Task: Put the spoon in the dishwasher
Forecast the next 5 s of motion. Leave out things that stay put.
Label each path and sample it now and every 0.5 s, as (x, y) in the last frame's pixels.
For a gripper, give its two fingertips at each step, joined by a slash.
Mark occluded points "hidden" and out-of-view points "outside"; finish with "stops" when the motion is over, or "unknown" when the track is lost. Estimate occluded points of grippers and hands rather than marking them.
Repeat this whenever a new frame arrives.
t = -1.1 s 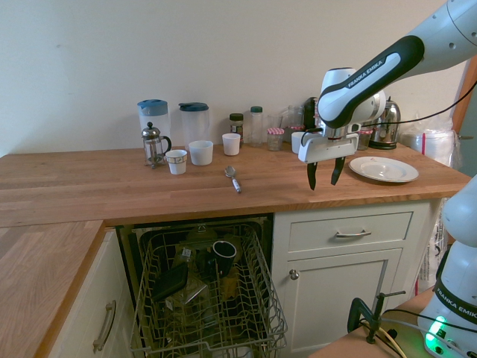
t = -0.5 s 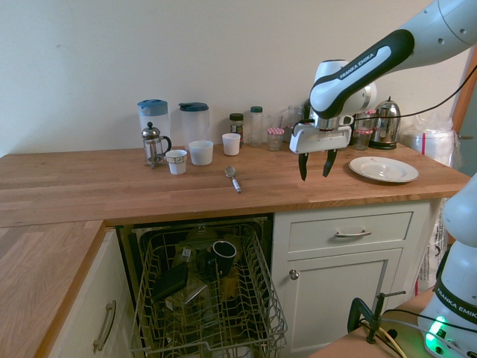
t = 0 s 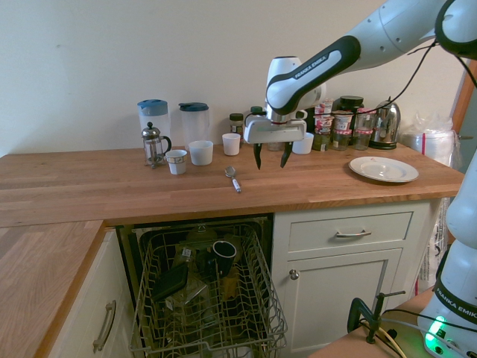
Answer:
metal spoon with white handle: (233, 179) (233, 179) (233, 179) (233, 179) (233, 179) (234, 179) (235, 171) (232, 163) (237, 171) (243, 190) (240, 214)
robot gripper: (259, 169)/(282, 168) (231, 173)/(254, 173) (224, 177)/(247, 177) (221, 180)/(243, 180) (225, 181)/(241, 180) (231, 181)/(239, 180) (234, 172)/(238, 172) (231, 164)/(235, 164) (235, 172)/(240, 171) (241, 191)/(246, 190) (237, 214)/(243, 212)

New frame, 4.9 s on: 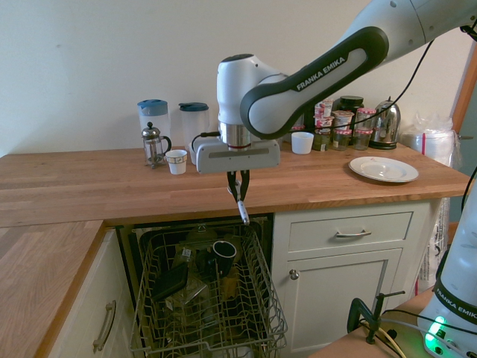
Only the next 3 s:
metal spoon with white handle: (239, 202) (242, 246) (246, 281) (245, 298) (245, 308) (239, 318) (232, 327)
robot gripper: (237, 202)/(242, 201) (239, 245)/(245, 243) (242, 279)/(248, 278) (242, 297)/(248, 295) (241, 308)/(248, 307) (237, 310)/(250, 308) (230, 308)/(252, 304)

